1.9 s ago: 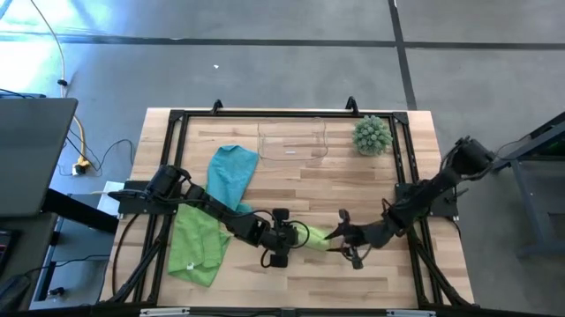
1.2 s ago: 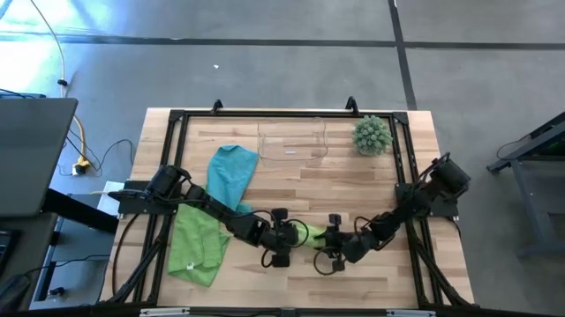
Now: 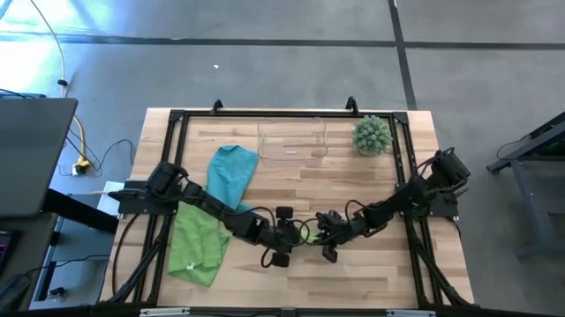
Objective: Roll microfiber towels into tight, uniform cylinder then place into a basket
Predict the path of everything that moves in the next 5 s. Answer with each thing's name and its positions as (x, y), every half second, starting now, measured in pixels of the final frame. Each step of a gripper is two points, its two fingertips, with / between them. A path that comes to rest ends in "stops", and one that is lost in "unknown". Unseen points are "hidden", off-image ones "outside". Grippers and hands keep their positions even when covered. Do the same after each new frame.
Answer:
light green towel: (309, 234) (310, 235) (311, 236) (312, 236) (312, 234) (313, 233) (304, 189) (296, 149) (290, 141) stops
robot's left gripper: (300, 232)/(300, 241) (302, 232)/(302, 239) (303, 232)/(303, 238) (303, 232)/(304, 238) (303, 232)/(304, 238) (292, 225)/(293, 234) (287, 228)/(289, 236) (281, 236)/(281, 244) (276, 234)/(276, 241) (270, 229)/(271, 237) (270, 227)/(271, 235)
robot's right gripper: (316, 242)/(316, 242) (315, 244)/(316, 240) (315, 241)/(315, 231) (306, 243)/(306, 232) (310, 239)/(311, 232) (314, 235)/(314, 234) (303, 190)/(303, 189) (292, 149)/(293, 148) (290, 145)/(290, 144) (290, 141)/(290, 140) (288, 142)/(289, 135)

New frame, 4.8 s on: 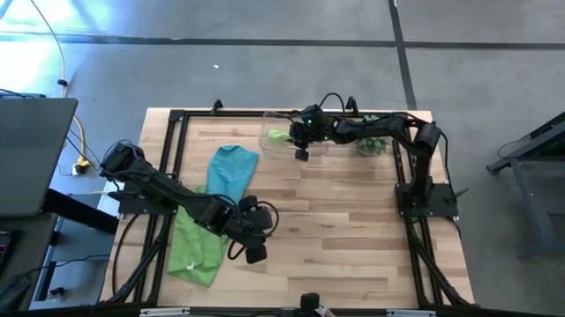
blue towel: (230, 180) (230, 180) (230, 181) (230, 181) (245, 190) (267, 201) (275, 205) (275, 205) (275, 205) (280, 206) (287, 205)
robot's left gripper: (270, 227)/(271, 235) (270, 228)/(271, 235) (264, 215)/(266, 222) (233, 185)/(237, 190) (241, 190)/(244, 195) (271, 206)/(274, 210) (285, 224)/(285, 230) (259, 249)/(257, 255) (261, 238)/(259, 244) (271, 239)/(270, 246) (273, 227)/(273, 234)
robot's right gripper: (288, 141)/(289, 138) (290, 144)/(292, 134) (290, 133)/(291, 124) (312, 143)/(313, 133) (330, 196)/(328, 185) (330, 241)/(327, 230) (313, 248)/(309, 236) (301, 240)/(298, 230) (303, 239)/(303, 239) (303, 231)/(303, 231) (296, 198)/(296, 198)

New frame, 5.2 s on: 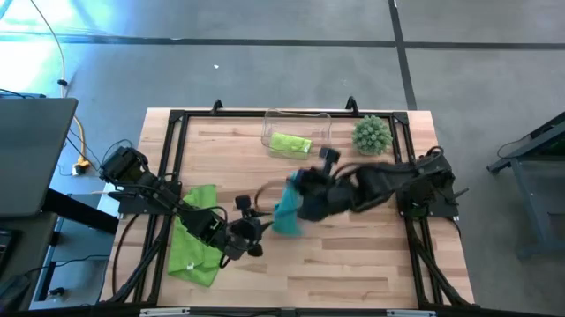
blue towel: (290, 203) (306, 166) (306, 169) (306, 171) (305, 173) (303, 174) (302, 174) (300, 175) (294, 182) (294, 202) (300, 216)
robot's left gripper: (272, 214)/(273, 221) (280, 202)/(283, 210) (289, 181)/(295, 193) (290, 166)/(297, 177) (286, 153)/(294, 163) (273, 160)/(281, 169) (265, 166)/(273, 173) (273, 176)/(274, 177) (271, 185)/(271, 185) (271, 190)/(271, 190) (259, 205)/(259, 205)
robot's right gripper: (298, 173)/(298, 173) (310, 149)/(310, 149) (311, 158)/(311, 158) (300, 155)/(300, 155) (297, 155)/(297, 155) (297, 156)/(297, 156) (297, 156)/(297, 156) (297, 156)/(297, 156) (311, 171)/(311, 171) (333, 193)/(333, 193) (343, 209)/(343, 209)

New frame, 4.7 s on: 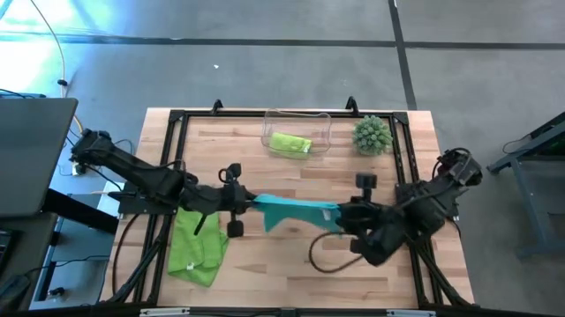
blue towel: (296, 213) (303, 218) (305, 205) (304, 177) (295, 186) (290, 206) (291, 212) (291, 208) stops
robot's left gripper: (265, 199)/(265, 199) (260, 207)/(260, 207) (263, 184)/(263, 184) (259, 153)/(259, 153) (261, 198)/(261, 198) (258, 241)/(258, 241) (261, 220)/(261, 220) (262, 203)/(262, 203) (254, 198)/(254, 198) (255, 191)/(255, 191) (256, 189)/(256, 189)
robot's right gripper: (338, 204)/(338, 204) (347, 214)/(347, 214) (358, 190)/(358, 190) (356, 162)/(356, 162) (344, 200)/(344, 200) (334, 243)/(334, 243) (328, 221)/(328, 221) (330, 206)/(330, 206) (331, 204)/(331, 204) (330, 197)/(330, 197) (330, 193)/(330, 193)

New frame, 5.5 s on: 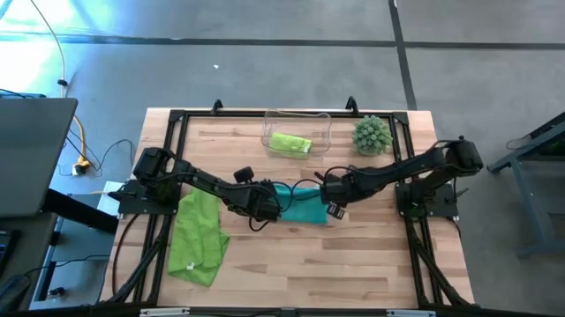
blue towel: (290, 204) (290, 204) (289, 204) (288, 204) (288, 208) (288, 214) (286, 217) (285, 214) (285, 213) (283, 211) (282, 207)
robot's left gripper: (259, 187)/(259, 187) (259, 186)/(261, 188) (254, 183)/(258, 192) (252, 201)/(254, 208) (250, 209)/(252, 215) (260, 196)/(261, 201) (258, 185)/(259, 189) (274, 202)/(275, 205) (261, 213)/(262, 215) (261, 202)/(261, 203) (264, 189)/(264, 190)
robot's right gripper: (335, 196)/(338, 190) (318, 214)/(321, 208) (322, 225)/(324, 219) (320, 210)/(322, 204) (321, 207)/(324, 201) (324, 218)/(326, 212) (324, 235)/(325, 228) (324, 213)/(325, 206) (320, 216)/(319, 209) (317, 225)/(316, 218) (309, 236)/(308, 229)

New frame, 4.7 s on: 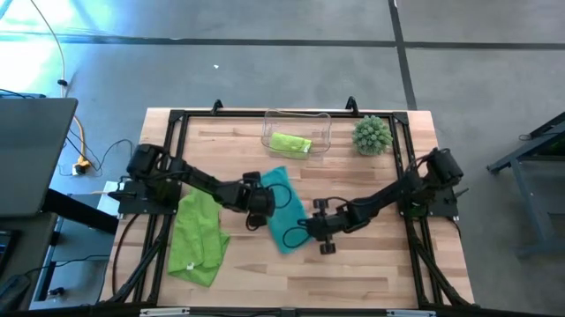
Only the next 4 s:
robot's left gripper: (264, 195)/(264, 196) (266, 201)/(266, 202) (266, 240)/(265, 247) (273, 238)/(271, 248) (277, 240)/(275, 247) (276, 244)/(275, 246) (278, 243)/(278, 243) (278, 244)/(278, 244) (276, 248)/(276, 249)
robot's right gripper: (309, 233)/(308, 226) (315, 232)/(314, 225) (326, 229)/(325, 222) (327, 238)/(325, 231) (327, 239)/(326, 232) (321, 237)/(319, 229) (312, 239)/(310, 229) (308, 240)/(306, 231) (308, 238)/(308, 237)

